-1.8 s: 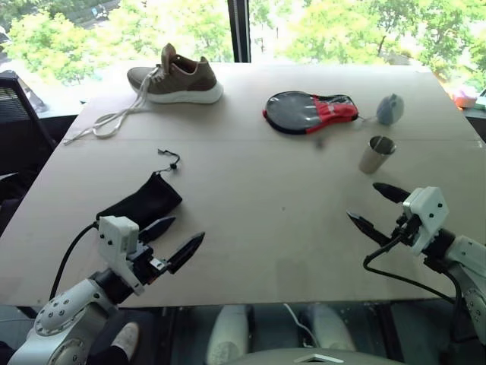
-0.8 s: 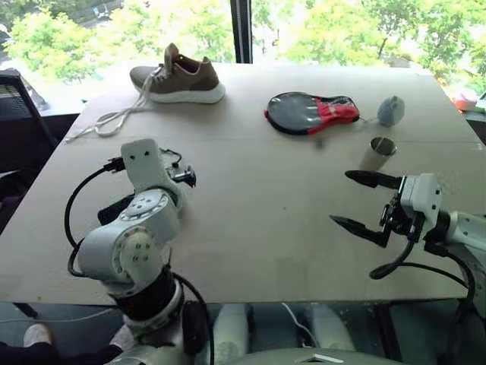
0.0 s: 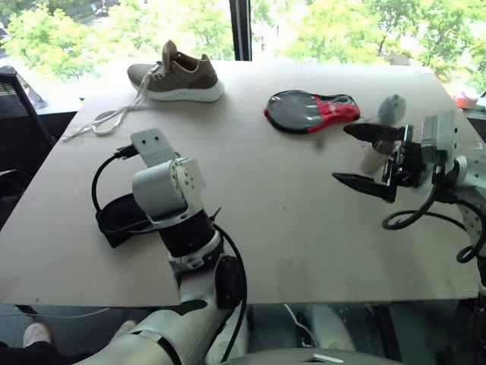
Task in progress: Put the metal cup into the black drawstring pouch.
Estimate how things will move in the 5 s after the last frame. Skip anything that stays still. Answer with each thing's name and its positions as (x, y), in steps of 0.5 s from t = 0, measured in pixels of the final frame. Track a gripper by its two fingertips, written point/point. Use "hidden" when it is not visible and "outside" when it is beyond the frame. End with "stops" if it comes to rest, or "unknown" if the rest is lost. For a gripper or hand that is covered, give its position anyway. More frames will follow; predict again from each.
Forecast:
black drawstring pouch: (137, 208) (137, 208) (110, 229) (108, 230) (106, 230) (104, 231) (118, 205) (196, 174) (251, 160) (259, 157) (262, 158)
left gripper: (144, 193)/(175, 187) (142, 198)/(168, 188) (140, 207)/(155, 199) (137, 208)/(148, 203) (134, 208)/(142, 207) (131, 208)/(137, 210) (122, 190)/(127, 194) (196, 166)/(200, 170) (260, 155)/(263, 160) (270, 153)/(272, 157) (275, 156)/(277, 159)
right gripper: (343, 129)/(332, 174) (339, 120)/(330, 165) (337, 125)/(330, 170) (336, 127)/(330, 172) (336, 130)/(329, 174) (336, 132)/(328, 176) (340, 137)/(328, 179) (354, 154)/(330, 186) (373, 156)/(347, 180) (382, 148)/(363, 165) (377, 148)/(363, 159)

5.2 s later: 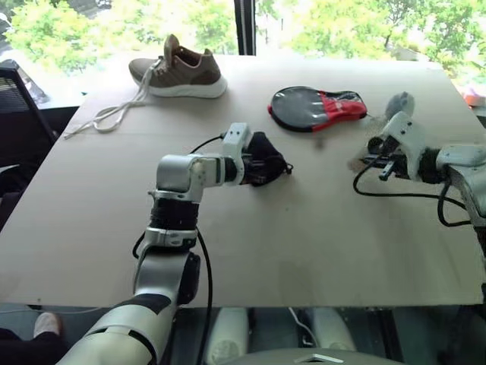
black drawstring pouch: (264, 160) (267, 160) (263, 165) (269, 159) (261, 150) (255, 148) (255, 143) (250, 152) (241, 171) (227, 179) (223, 165)
metal cup: (367, 155) (295, 167) (295, 166) (287, 172) (279, 161) (271, 157) hidden hidden hidden hidden hidden
left gripper: (276, 157)/(279, 160) (286, 152)/(287, 157) (283, 155)/(284, 160) (284, 157)/(286, 161) (277, 147)/(279, 150) (271, 140)/(273, 144) (272, 135)/(275, 139) (271, 133)/(273, 137) (260, 148)/(262, 152) (236, 161)/(238, 165) (233, 148)/(235, 152)
right gripper: (372, 150)/(360, 159) (299, 160)/(293, 163) (299, 159)/(294, 162) (283, 169)/(276, 173) (276, 163)/(269, 168) (270, 164)/(262, 170) (267, 153)/(260, 159) (254, 164)/(247, 170) (240, 181)/(233, 188) (257, 169)/(250, 195) (272, 167)/(261, 194)

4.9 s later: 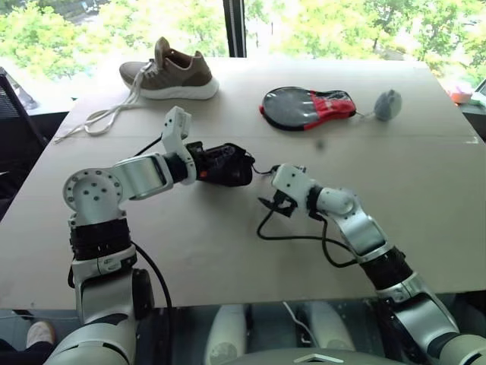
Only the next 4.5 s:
black drawstring pouch: (222, 165) (223, 166) (223, 168) (236, 175) (243, 177) (244, 176) (241, 176) stops
left gripper: (232, 148)/(235, 152) (234, 149)/(236, 153) (235, 150)/(237, 153) (253, 142)/(263, 154) (272, 131)/(283, 148) (277, 143)/(284, 153) (262, 158)/(272, 166) (234, 155)/(255, 169) (198, 171)/(227, 188) (163, 202)/(192, 218)
right gripper: (271, 169)/(259, 198) (275, 159)/(268, 176) (279, 149)/(276, 154) (283, 136)/(280, 139) (285, 127)/(282, 130) (305, 114)/(303, 118) (338, 121)/(331, 128) (354, 155)/(338, 172) (365, 181)/(343, 207) (380, 192)/(352, 217)

